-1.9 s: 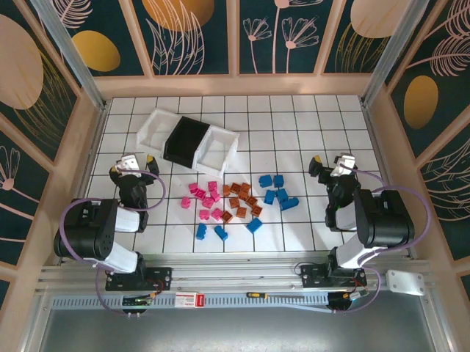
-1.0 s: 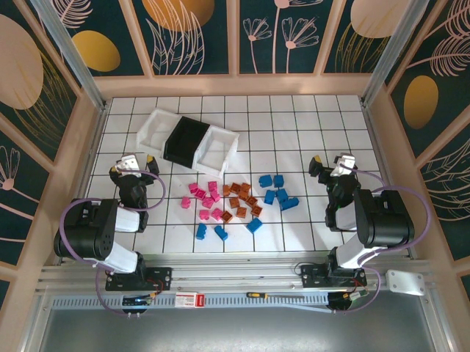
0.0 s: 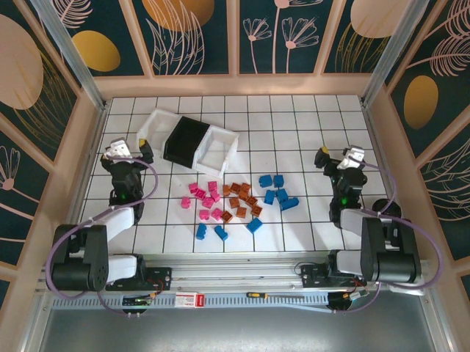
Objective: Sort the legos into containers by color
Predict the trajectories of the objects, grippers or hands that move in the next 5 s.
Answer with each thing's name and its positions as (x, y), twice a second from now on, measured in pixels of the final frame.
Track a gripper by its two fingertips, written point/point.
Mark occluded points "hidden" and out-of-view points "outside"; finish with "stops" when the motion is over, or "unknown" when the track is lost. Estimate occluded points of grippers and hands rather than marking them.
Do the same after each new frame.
white and black three-compartment bin: (187, 142) (187, 142) (187, 142) (187, 142) (187, 142) (189, 143) (212, 143) (228, 145) stops
robot's left gripper: (112, 150)/(139, 141) (101, 160)/(115, 138) (148, 129)/(168, 120) (187, 135)/(202, 134) (195, 138)/(204, 138) (201, 143)/(207, 143) (228, 137)/(233, 137) (243, 142)/(248, 142) (238, 143)/(252, 140) (215, 140)/(238, 137) (195, 167)/(219, 165)
robot's right gripper: (326, 148)/(351, 154) (335, 137)/(350, 152) (294, 140)/(309, 151) (291, 150)/(307, 161) (292, 153)/(309, 164) (293, 154)/(311, 164) (296, 151)/(314, 161) (300, 155)/(318, 165) (300, 154)/(318, 164) (281, 169)/(298, 175) (279, 165)/(292, 169)

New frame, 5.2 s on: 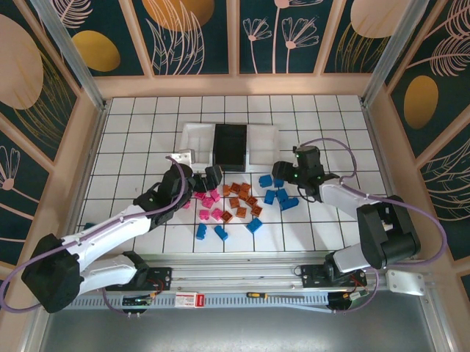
blue lego brick: (278, 180) hidden hidden hidden hidden hidden (268, 144) (268, 144) (268, 144) hidden hidden
blue lego brick: (201, 231) (201, 231) (201, 231) (201, 231) (201, 231) (201, 231) (201, 231) hidden hidden hidden (268, 153)
robot's left gripper: (192, 170)/(216, 168) (192, 173)/(216, 171) (190, 172)/(213, 169) (175, 174)/(198, 167) (170, 179)/(193, 172) (183, 200)/(203, 198) (192, 227)/(208, 229) (196, 226)/(203, 227) (240, 170)/(246, 171) (264, 139)/(269, 139) (265, 132)/(281, 134)
robot's right gripper: (276, 169)/(291, 172) (273, 179)/(285, 180) (277, 179)/(286, 180) (275, 160)/(282, 160) (256, 141)/(268, 142) (259, 142)/(273, 144) (263, 155)/(277, 157) (269, 155)/(283, 157) (282, 171)/(296, 174) (285, 179)/(299, 183) (285, 182)/(299, 186)

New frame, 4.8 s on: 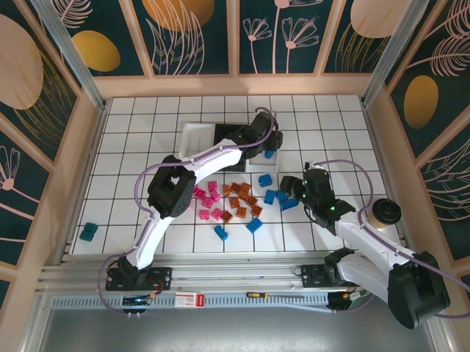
blue lego brick: (282, 195) (282, 195) hidden (275, 199) (275, 199) (285, 199) hidden hidden hidden (256, 150) (256, 150)
long blue lego brick: (289, 204) (289, 204) (281, 206) (268, 211) stops
robot's left gripper: (266, 136)/(276, 137) (250, 138)/(274, 140) (217, 173)/(240, 175) (209, 178)/(232, 180) (208, 178)/(232, 179) (208, 179)/(231, 180) (208, 180)/(231, 181) (200, 179)/(224, 180) (181, 189)/(206, 186) (175, 197)/(193, 193) (177, 203)/(191, 201)
robot's right gripper: (285, 181)/(299, 185) (285, 187)/(299, 191) (282, 192)/(297, 196) (263, 210)/(277, 211) (274, 193)/(289, 196) (283, 191)/(294, 195) (281, 195)/(297, 200) (270, 183)/(280, 184) (257, 141)/(267, 143) (251, 137)/(266, 138) (255, 140)/(269, 142)

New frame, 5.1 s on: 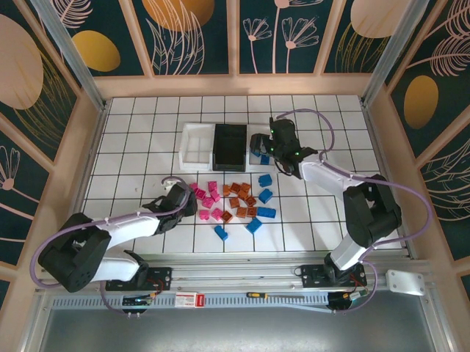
robot's left gripper: (178, 203)/(191, 201) (185, 186)/(190, 186) (192, 141)/(197, 140) (188, 144)/(205, 140) (184, 152)/(207, 148) (175, 200)/(195, 194) (178, 202)/(198, 196) (180, 203)/(199, 197) (180, 203)/(200, 197) (183, 199)/(202, 194) (182, 199)/(202, 193)
robot's right gripper: (255, 140)/(270, 142) (261, 150)/(276, 152) (265, 165)/(279, 167) (269, 167)/(284, 169) (252, 176)/(267, 175) (243, 193)/(257, 191) (259, 181)/(273, 181) (259, 179)/(274, 180) (266, 183)/(275, 183) (262, 156)/(272, 156) (261, 139)/(273, 141)

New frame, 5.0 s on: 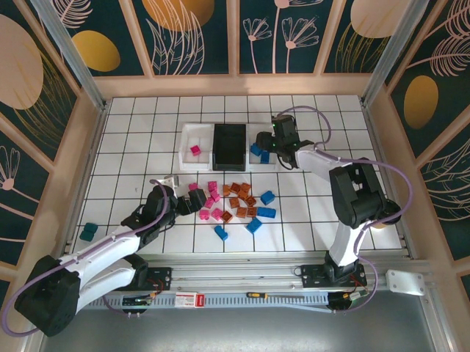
blue lego brick: (267, 197) (267, 197) (267, 197) hidden (267, 197) hidden hidden hidden (255, 155) stops
robot's left gripper: (182, 199)/(202, 193) (184, 196)/(204, 191) (188, 196)/(209, 192) (194, 201)/(215, 199) (194, 201)/(215, 199) (194, 202)/(214, 199) (194, 202)/(214, 200) (189, 199)/(211, 196) (184, 199)/(207, 197) (185, 187)/(202, 185) (186, 186)/(199, 184)
robot's right gripper: (261, 139)/(273, 141) (260, 137)/(276, 139) (257, 166)/(272, 165) (262, 199)/(277, 198) (260, 200)/(276, 199) (259, 194)/(275, 195) (266, 182)/(277, 183) (259, 144)/(270, 145) (253, 135)/(268, 137) (255, 146)/(270, 147) (259, 148)/(274, 149)

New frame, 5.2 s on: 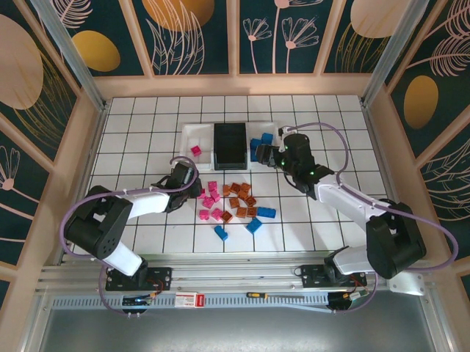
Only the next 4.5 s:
blue lego brick: (221, 232) (221, 232) (221, 232) (221, 232) (221, 232) (220, 230) (234, 199) (262, 143) hidden hidden
robot's left gripper: (188, 185)/(196, 184) (186, 169)/(193, 167) (192, 138)/(199, 137) (184, 137)/(207, 131) (174, 172)/(196, 166) (169, 179)/(191, 172) (170, 182)/(192, 175) (173, 188)/(195, 182) (188, 204)/(208, 202) (194, 215)/(209, 215)
robot's right gripper: (260, 149)/(275, 150) (264, 156)/(279, 157) (266, 166)/(280, 167) (256, 184)/(270, 183) (221, 232)/(234, 223) (221, 237)/(227, 232) (233, 194)/(237, 192) (259, 146)/(263, 146) (250, 142)/(263, 142) (254, 152)/(267, 152)

